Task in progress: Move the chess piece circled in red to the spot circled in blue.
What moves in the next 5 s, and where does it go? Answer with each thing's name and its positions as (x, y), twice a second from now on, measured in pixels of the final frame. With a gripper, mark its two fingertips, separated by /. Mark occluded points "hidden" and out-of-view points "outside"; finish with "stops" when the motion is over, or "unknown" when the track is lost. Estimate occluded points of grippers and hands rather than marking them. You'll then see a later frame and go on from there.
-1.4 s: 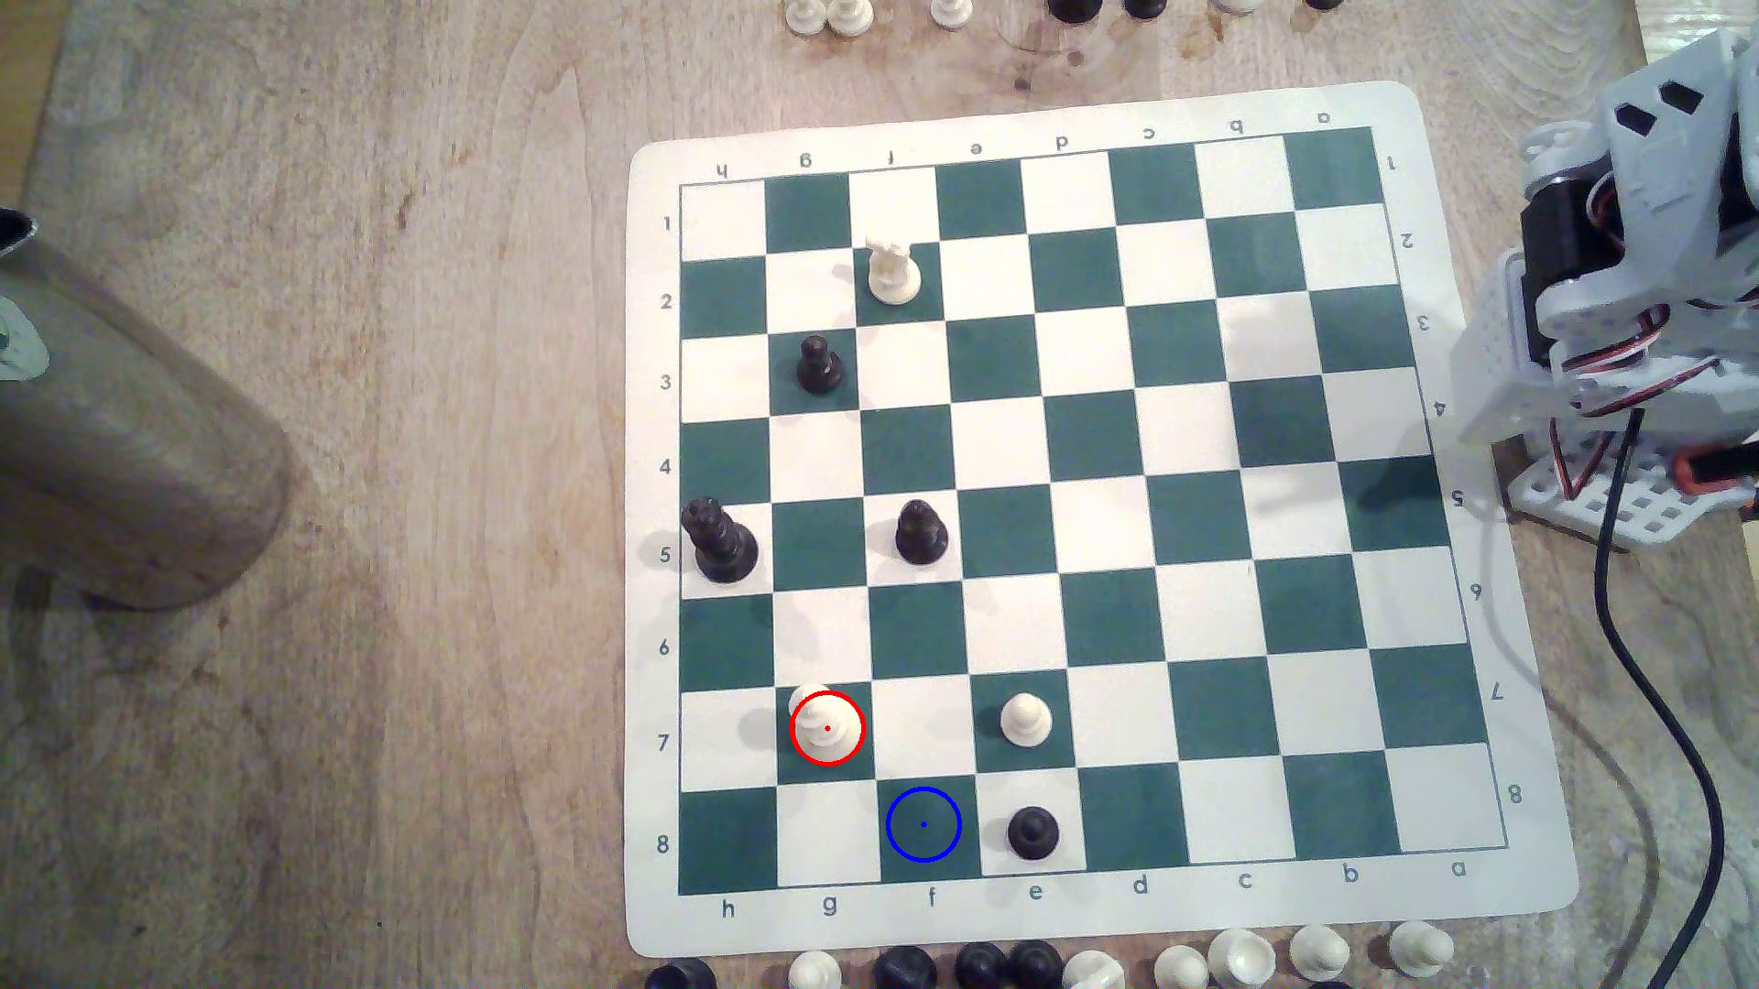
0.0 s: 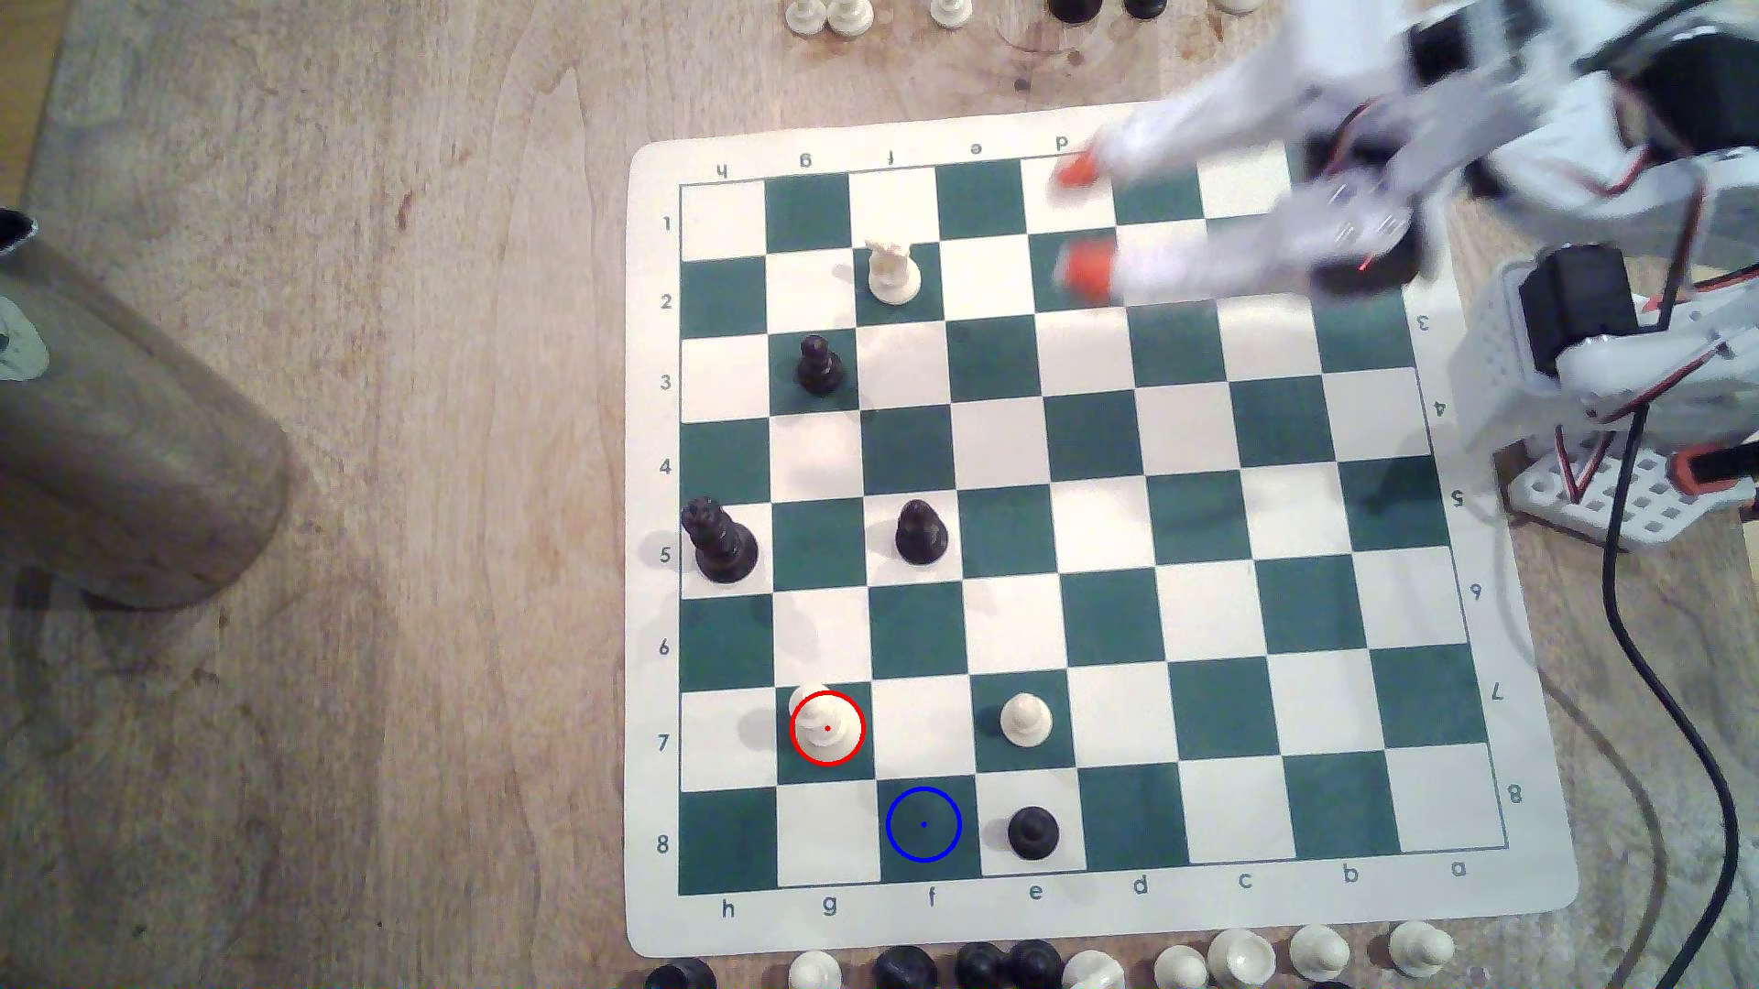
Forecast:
white chess piece: (825, 723) (825, 723) (825, 723) (825, 723) (825, 723) (822, 731) (817, 745) (823, 761) (869, 788) (914, 816) (923, 821)
gripper: (1036, 229)/(1043, 274) (910, 500)/(932, 562) (855, 595)/(877, 652) (823, 686)/(845, 737) (801, 711)/(822, 759) (799, 713)/(810, 739) (773, 717)/(784, 741) (823, 762)/(836, 789) (883, 821)/(897, 846) (892, 821)/(906, 846) (901, 820)/(915, 844)

